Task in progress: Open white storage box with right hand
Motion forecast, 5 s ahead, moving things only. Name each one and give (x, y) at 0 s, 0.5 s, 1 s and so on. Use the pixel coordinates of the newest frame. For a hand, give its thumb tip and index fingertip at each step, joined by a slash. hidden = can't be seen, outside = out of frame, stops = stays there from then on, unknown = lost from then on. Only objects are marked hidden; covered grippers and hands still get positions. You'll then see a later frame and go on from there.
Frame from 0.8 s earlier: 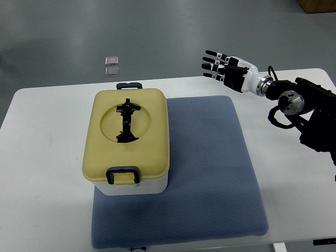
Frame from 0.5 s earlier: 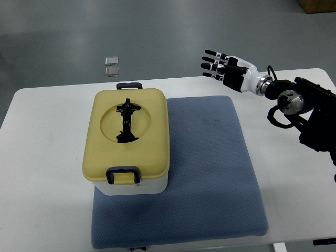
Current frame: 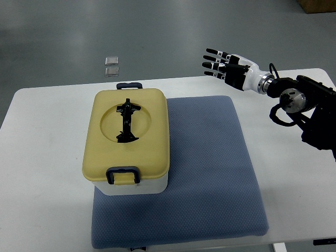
yellow box lid with black handle: (127, 133) (127, 133) (127, 133) (127, 133) (127, 133) (127, 133) (127, 133) (127, 133) (127, 133) (127, 134) (127, 120)
white and black robot hand: (220, 69)/(206, 50) (223, 63)/(208, 42) (208, 74)/(185, 51) (188, 91)/(155, 64) (169, 107)/(126, 78) (155, 113)/(107, 95) (143, 120)/(92, 111) (139, 124)/(92, 117) (134, 120)/(104, 119) (132, 117)/(118, 121) (130, 96)/(118, 100)

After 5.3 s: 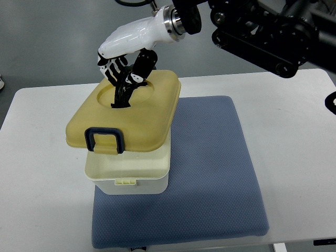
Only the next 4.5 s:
yellow box lid with black handle: (126, 110) (194, 64) (219, 85) (223, 105) (221, 119) (215, 133) stops
white and black robot hand: (128, 80)/(116, 84) (191, 36)/(178, 38) (232, 61)/(220, 62) (233, 84)/(221, 84) (226, 100)/(211, 91) (220, 110)/(193, 78) (221, 97)/(197, 65) (231, 63)/(212, 36) (225, 65)/(209, 42) (220, 66)/(207, 46)

